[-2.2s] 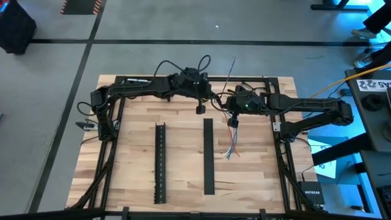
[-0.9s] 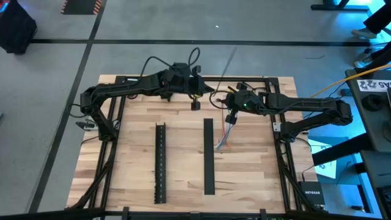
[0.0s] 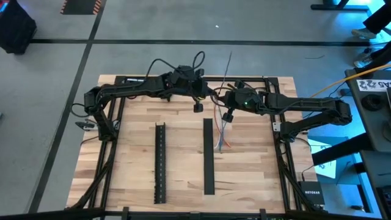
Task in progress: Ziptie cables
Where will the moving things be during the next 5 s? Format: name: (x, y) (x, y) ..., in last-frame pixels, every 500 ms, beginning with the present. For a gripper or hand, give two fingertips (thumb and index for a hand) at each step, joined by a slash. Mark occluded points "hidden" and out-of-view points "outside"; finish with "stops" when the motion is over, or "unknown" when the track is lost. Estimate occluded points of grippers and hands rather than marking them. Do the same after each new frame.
black zip tie: (225, 74) (226, 70) (226, 70) (228, 81) (224, 97) (223, 97) (222, 97) (221, 97) (222, 98) stops
robot's left gripper: (216, 93)/(216, 93) (215, 88)/(215, 88) (216, 91)/(216, 91) (217, 96)/(217, 96) (218, 106)/(218, 106) (217, 116)/(217, 116) (218, 114)/(218, 114) (218, 114)/(218, 114) (219, 114)/(219, 114) (218, 107)/(218, 107) (219, 111)/(219, 111)
robot's right gripper: (218, 99)/(218, 99) (217, 98)/(217, 98) (218, 94)/(218, 94) (217, 96)/(217, 96) (220, 106)/(220, 105) (221, 117)/(223, 112) (220, 127)/(223, 125) (215, 120)/(220, 120) (214, 121)/(217, 121) (212, 132)/(213, 131) (217, 130)/(222, 127)

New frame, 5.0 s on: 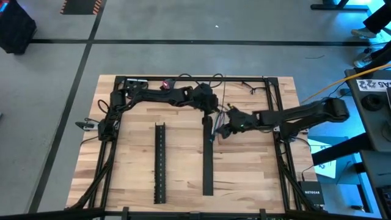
black zip tie: (224, 98) (225, 98) (225, 99) (225, 99) (229, 103) (230, 102) (231, 102) (230, 100) (229, 98) (228, 97) (222, 96)
robot's left gripper: (219, 111)/(219, 111) (220, 117)/(220, 117) (221, 120)/(221, 120) (221, 120)/(221, 120) (220, 116)/(220, 118) (225, 105)/(225, 110) (229, 103)/(229, 107) (227, 103)/(227, 103) (226, 100)/(226, 100) (227, 100)/(227, 100) (223, 91)/(223, 91)
robot's right gripper: (217, 130)/(222, 127) (226, 114)/(230, 109) (225, 115)/(226, 111) (223, 115)/(223, 111) (223, 115)/(223, 115) (223, 113)/(223, 113) (222, 112)/(222, 112) (225, 110)/(226, 109) (220, 109)/(225, 105) (218, 106)/(219, 106) (216, 113)/(217, 113)

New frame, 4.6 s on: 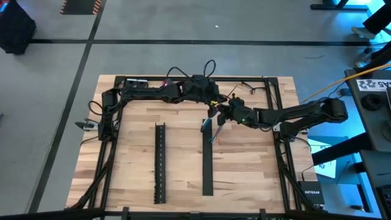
multicolored cable bundle: (216, 121) (221, 124) (221, 125) (221, 125) (221, 125) (222, 126) (223, 126) (209, 128) (188, 133) (175, 135) (167, 129)
black zip tie: (228, 97) (221, 96) (206, 98) (202, 97) (200, 97) (206, 97) (211, 97) (207, 96) (198, 104) (193, 109) (194, 107)
flat black duct cover: (208, 157) (207, 156) (207, 156) (207, 156) (206, 157) (203, 157) (200, 158) (200, 158) (198, 158) (190, 160) (186, 161)
robot's left gripper: (227, 99)/(227, 99) (223, 91)/(223, 91) (209, 92)/(210, 97) (202, 112)/(205, 118) (205, 123)/(209, 127) (205, 127)/(207, 129) (210, 123)/(210, 123) (190, 121)/(190, 121) (168, 127)/(168, 127) (156, 128)/(156, 128) (154, 117)/(154, 117)
robot's right gripper: (218, 107)/(218, 107) (216, 113)/(217, 112) (214, 114)/(218, 110) (228, 119)/(230, 112) (232, 116)/(233, 110) (231, 117)/(231, 110) (231, 116)/(231, 109) (229, 119)/(230, 112) (216, 129)/(217, 123) (203, 135)/(205, 129) (193, 139)/(194, 135)

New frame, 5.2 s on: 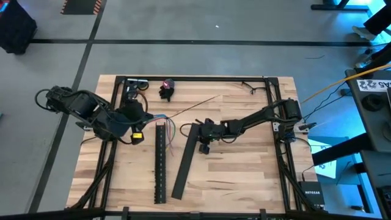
multicolored cable bundle: (164, 126) (165, 126) (162, 120) (150, 102) (147, 96) (149, 98) (150, 100) (150, 101) (151, 104) (153, 106) (154, 109)
black zip tie: (194, 107) (194, 106) (190, 100) (177, 77) (173, 69) (176, 71) (177, 74) (178, 77) (180, 80) (181, 81) (181, 84)
flat black duct cover: (186, 161) (207, 142) (219, 136) stops
slotted black cable duct: (160, 163) (160, 163) (160, 163) (160, 163) (162, 164) (164, 164) (165, 164) (165, 165) (158, 168) (149, 171) (147, 172)
robot's left gripper: (153, 116)/(153, 116) (153, 116)/(153, 116) (148, 107)/(148, 107) (132, 85)/(132, 85) (134, 87)/(134, 87) (136, 88)/(136, 88) (136, 88)/(136, 88) (136, 91)/(136, 91) (137, 91)/(137, 91) (139, 93)/(139, 93) (141, 96)/(141, 97)
robot's right gripper: (196, 139)/(196, 137) (228, 127)/(228, 127) (203, 130)/(204, 127) (178, 133)/(182, 125) (162, 138)/(168, 132) (168, 144)/(171, 139) (168, 148)/(168, 147) (167, 157)/(169, 151) (159, 164)/(161, 159) (161, 164)/(161, 164) (177, 136)/(177, 136)

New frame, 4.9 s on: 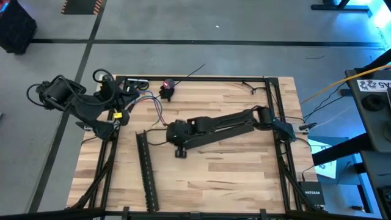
multicolored cable bundle: (153, 107) (160, 116) (156, 113) stops
black zip tie: (181, 81) (182, 94) (168, 87) (159, 83) stops
slotted black cable duct: (147, 172) (147, 172) (147, 172) (147, 172) (147, 172) (150, 173) (157, 159) (177, 152) (182, 156) stops
human hand: outside outside outside outside outside outside outside (355, 57)/(356, 62) (333, 53)/(335, 57) outside outside
robot's left gripper: (139, 95)/(139, 95) (153, 101)/(153, 101) (156, 109)/(159, 114) (149, 144)/(155, 148) (148, 156)/(153, 158) (153, 160)/(157, 162) (162, 162)/(162, 163) (184, 158)/(184, 158) (192, 162)/(191, 163) (189, 148)/(190, 156) (155, 112)/(158, 118)
robot's right gripper: (173, 143)/(173, 143) (184, 123)/(184, 123) (190, 123)/(190, 123) (190, 127)/(190, 127) (189, 131)/(189, 131) (189, 131)/(189, 131) (200, 127)/(200, 127) (217, 127)/(217, 127) (230, 136)/(230, 136) (220, 141)/(222, 134) (211, 128)/(213, 118)

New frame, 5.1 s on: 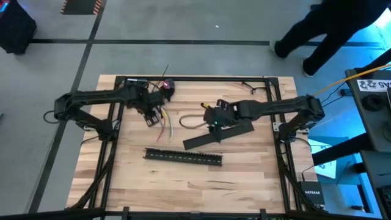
multicolored cable bundle: (157, 113) (157, 113) (157, 113) (160, 117) (167, 121) (185, 127) (192, 127) (193, 126) (193, 126) (193, 123) (192, 119)
black zip tie: (159, 83) (159, 83) (159, 83) (156, 87) (158, 91) (187, 100) (211, 109) (217, 112) (218, 111) (219, 106) (213, 105)
human hand: outside (363, 10)/(361, 13) (347, 9)/(345, 12) outside outside outside outside outside outside outside outside
robot's left gripper: (148, 108)/(151, 114) (146, 103)/(148, 108) (159, 111)/(157, 116) (161, 119)/(160, 121) (171, 125)/(171, 125) (188, 121)/(188, 121) (193, 108)/(193, 108) (183, 105)/(184, 107) (184, 111)/(183, 117) (182, 105)/(182, 106) (182, 100)/(182, 101)
robot's right gripper: (207, 127)/(210, 118) (203, 134)/(206, 126) (206, 132)/(207, 124) (207, 133)/(209, 125) (207, 133)/(209, 125) (204, 129)/(206, 120) (206, 120)/(209, 112) (212, 116)/(216, 108) (208, 124)/(212, 116) (208, 120)/(212, 113) (194, 127)/(199, 121)

